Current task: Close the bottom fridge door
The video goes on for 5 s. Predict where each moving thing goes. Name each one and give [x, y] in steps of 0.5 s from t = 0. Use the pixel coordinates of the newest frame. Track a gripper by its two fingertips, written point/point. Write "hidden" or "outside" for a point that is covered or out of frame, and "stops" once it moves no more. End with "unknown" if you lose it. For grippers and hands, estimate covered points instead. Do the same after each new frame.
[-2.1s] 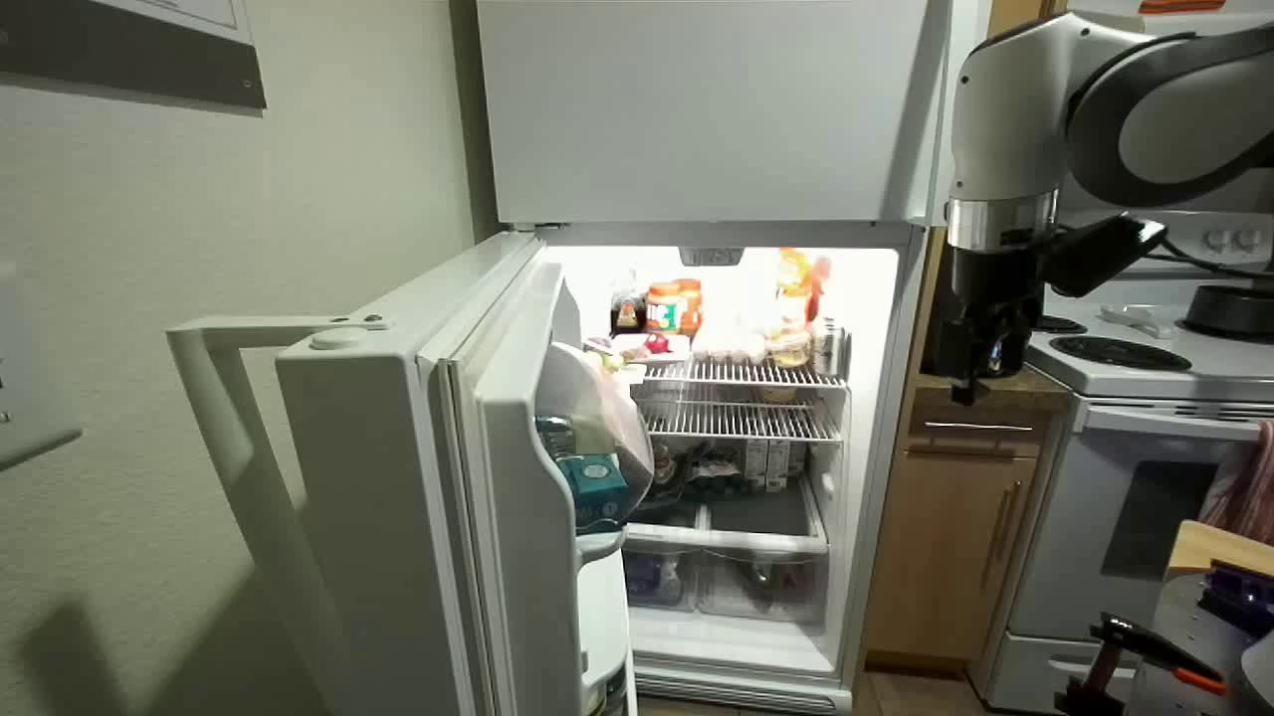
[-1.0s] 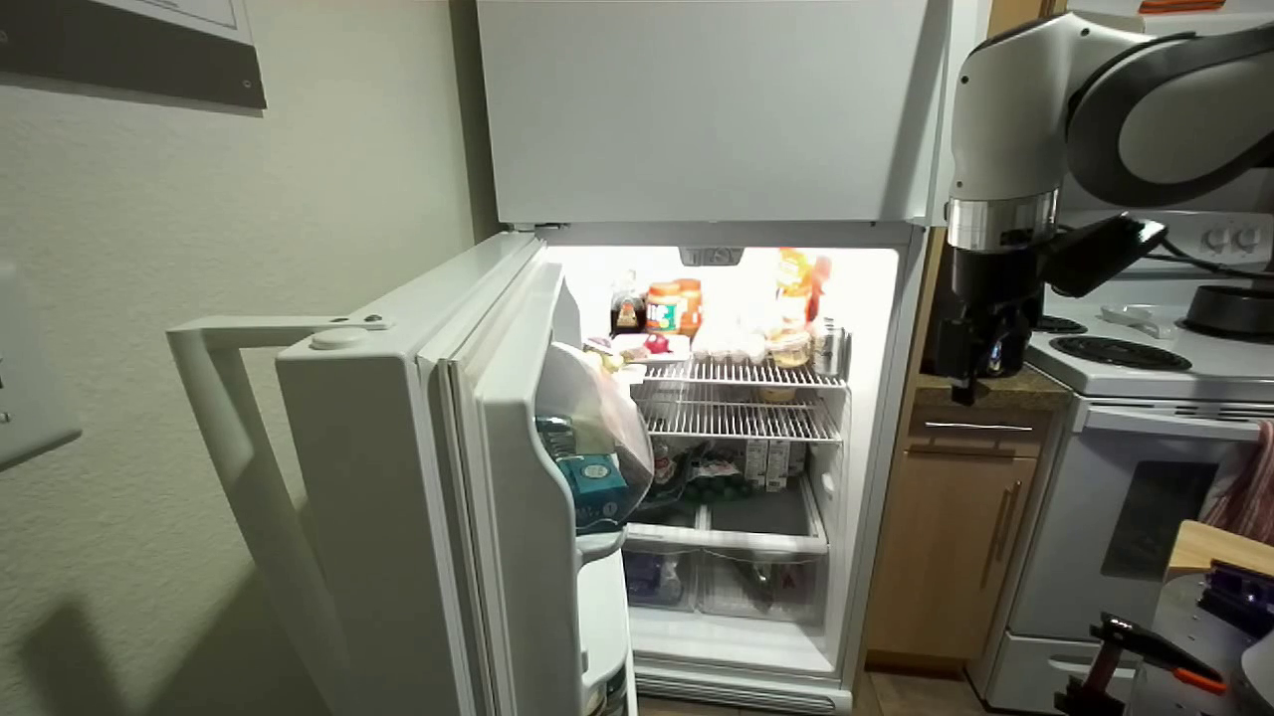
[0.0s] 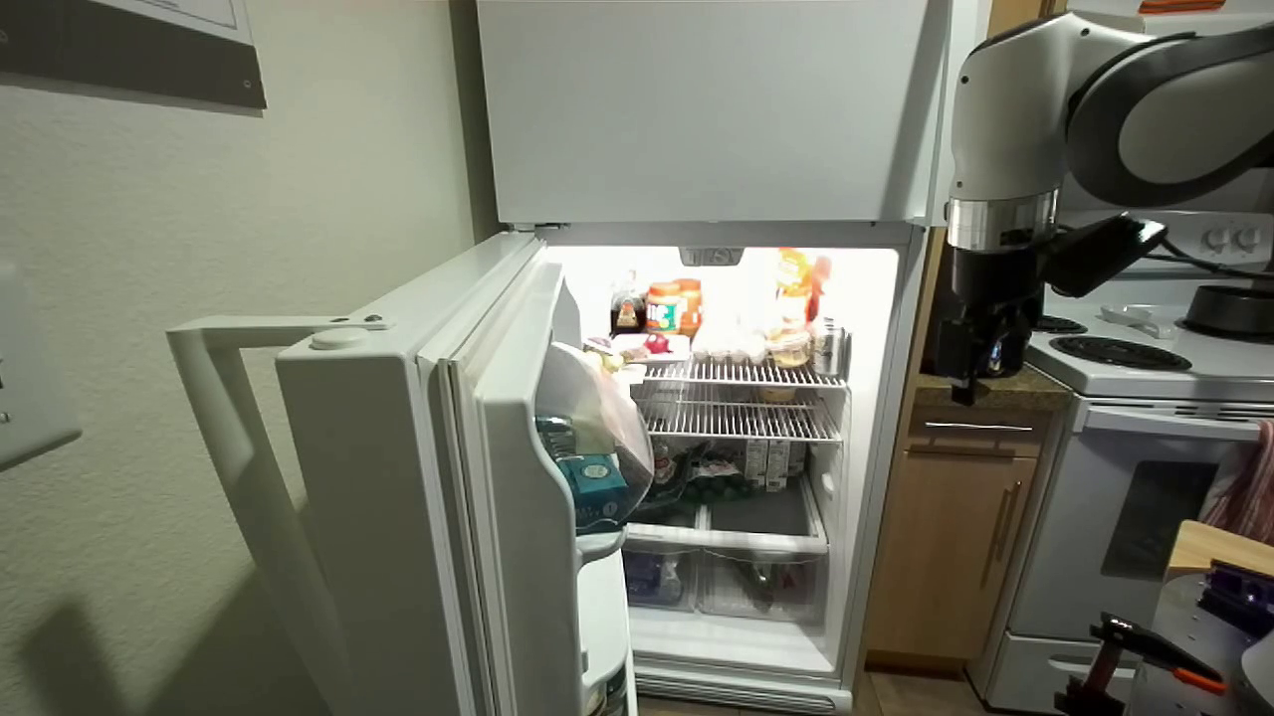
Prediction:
gripper: [1009, 369]/[964, 401] [1009, 369]/[964, 401] [995, 360]/[952, 394] [946, 326]/[909, 361] [870, 319]/[837, 355] [803, 308]/[774, 344] [788, 305]/[769, 348] [800, 301]/[798, 357] [816, 316]/[831, 388] stops

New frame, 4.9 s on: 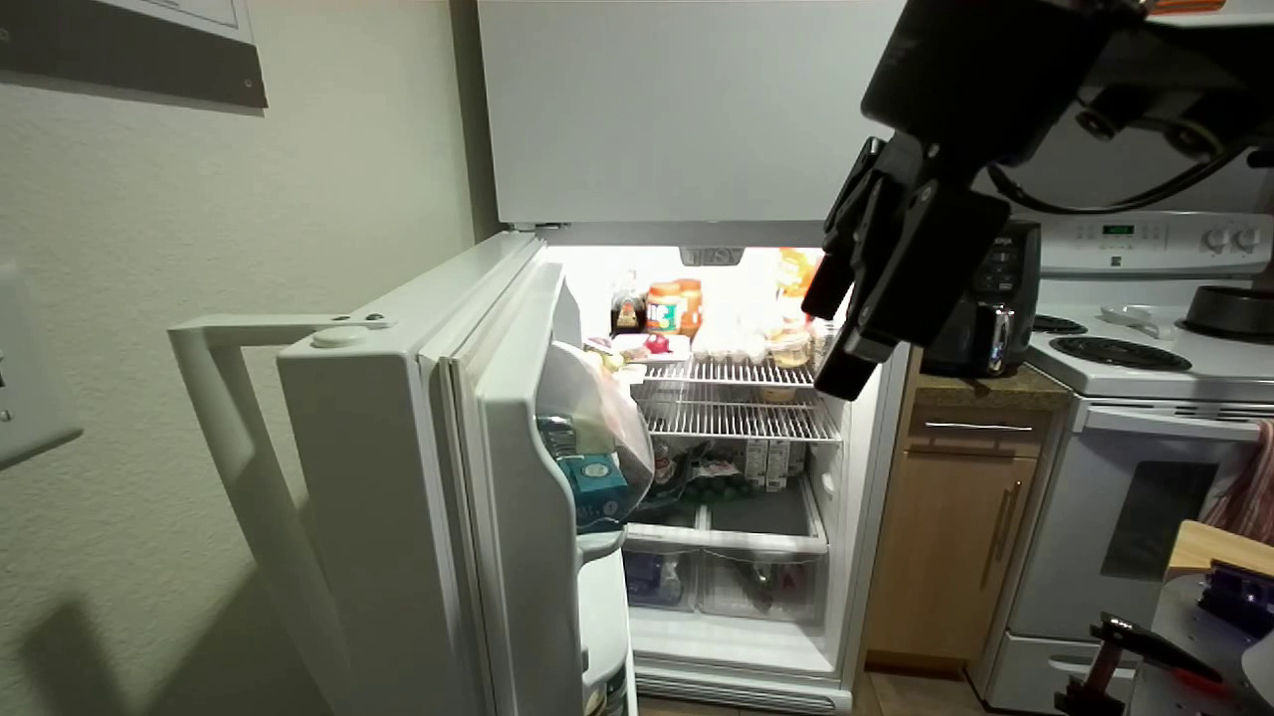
gripper: [817, 317]/[831, 388] [812, 312]/[825, 382] [747, 269]/[743, 326] [653, 238]/[630, 289] [569, 232]/[529, 284] [507, 230]/[447, 282] [446, 239]/[364, 299] [376, 236]/[273, 304] [351, 250]/[250, 327] [329, 239]/[226, 311] [302, 284]/[190, 372]

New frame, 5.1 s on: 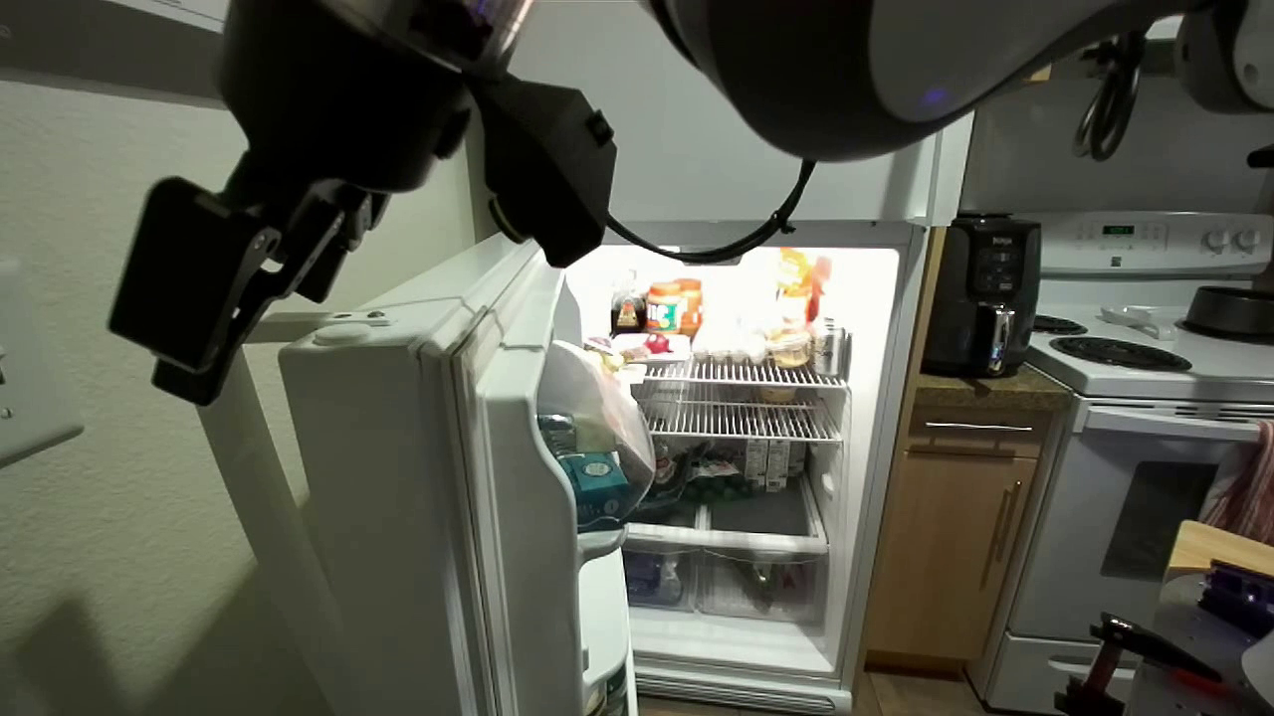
white fridge door: [442, 497] [449, 498] [456, 499] [490, 502] [553, 507] [599, 508] [638, 509] [663, 508] [686, 506] [706, 501] [719, 495]
gripper: [300, 297]/[188, 388] [292, 317]/[179, 410] [298, 323]/[187, 413] [360, 334]/[266, 415] [467, 288]/[406, 353] [559, 221]/[521, 270] [536, 190]/[498, 235] [476, 214]/[424, 267] [480, 298]/[431, 377] [598, 338]/[566, 421] [720, 363]/[692, 429]

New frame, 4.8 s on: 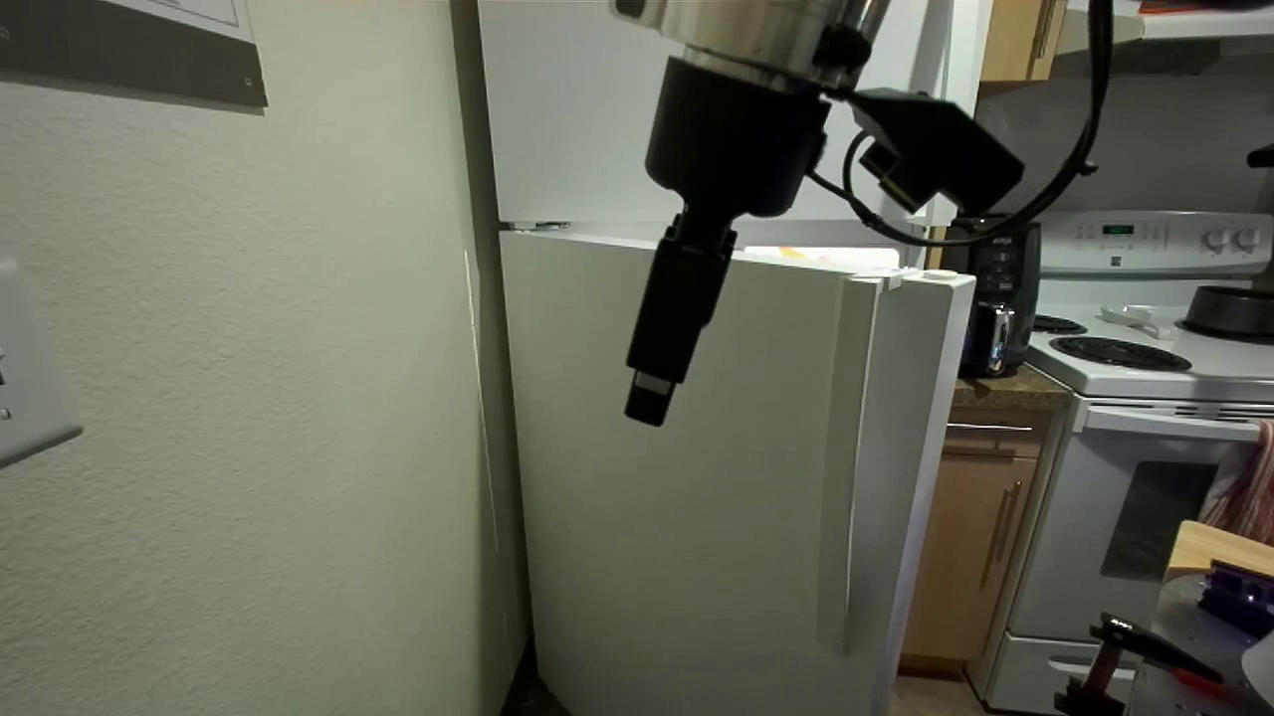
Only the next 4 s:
white fridge door: [717, 497] [722, 491] [721, 483] [712, 473] stops
gripper: [668, 342]/[639, 415] [787, 399]/[759, 459] [869, 403]/[834, 451] [914, 391]/[871, 428] [926, 373]/[877, 401] [934, 362]/[881, 384] stops

